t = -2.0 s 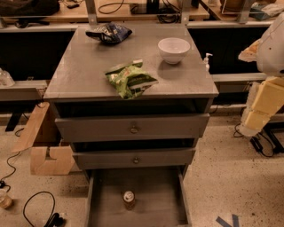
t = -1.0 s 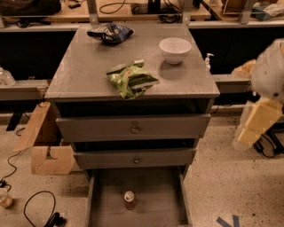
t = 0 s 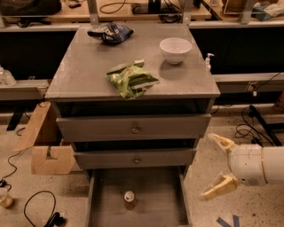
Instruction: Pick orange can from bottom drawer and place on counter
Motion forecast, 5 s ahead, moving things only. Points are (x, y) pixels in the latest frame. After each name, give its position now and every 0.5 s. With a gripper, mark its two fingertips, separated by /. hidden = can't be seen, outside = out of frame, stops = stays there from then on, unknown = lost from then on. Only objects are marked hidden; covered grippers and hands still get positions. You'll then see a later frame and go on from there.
robot gripper with yellow fingers: (209, 135)/(201, 198) (205, 139)/(196, 201) (200, 144)/(190, 204) (189, 152)/(179, 211) (164, 171)/(156, 225) (157, 173)/(148, 224) (150, 172)/(143, 221) (145, 172)/(139, 217) (141, 173)/(136, 215) (138, 174)/(134, 214) (134, 176)/(131, 216)

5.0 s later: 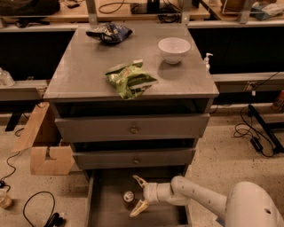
orange can: (129, 200) (129, 200) (129, 200) (129, 201) (128, 201) (127, 200) (130, 195) (132, 183) (133, 161) (129, 156) (119, 142)
robot gripper with yellow fingers: (134, 176)/(131, 216) (128, 179)/(127, 218) (124, 182)/(125, 220) (122, 187)/(123, 215) (120, 191)/(120, 210) (120, 190)/(119, 205) (121, 184)/(120, 200) (122, 171)/(121, 188) (123, 148)/(121, 164) (118, 141)/(116, 158) (107, 126)/(103, 144)

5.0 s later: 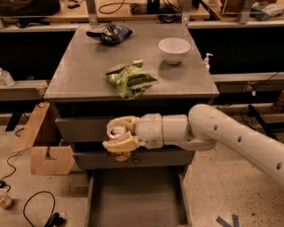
orange can: (119, 142) (106, 104) (101, 62) (101, 49) (101, 36) (89, 32) (74, 32) (73, 39) (76, 43) (79, 45) (79, 46)
robot gripper with yellow fingers: (107, 126)/(103, 144) (94, 84)/(86, 100) (88, 40)/(79, 51) (89, 29)/(81, 37) (91, 17)/(83, 22) (79, 15)/(71, 20) (63, 17)/(55, 20) (64, 23)/(55, 27) (68, 27)/(60, 31) (71, 29)/(63, 34) (71, 30)/(63, 34)

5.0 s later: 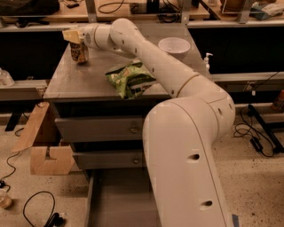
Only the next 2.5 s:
robot gripper with yellow fingers: (71, 30)/(63, 34) (73, 28)/(54, 39) (73, 27)/(51, 40) (82, 15)/(60, 29) (91, 0)/(70, 16) outside

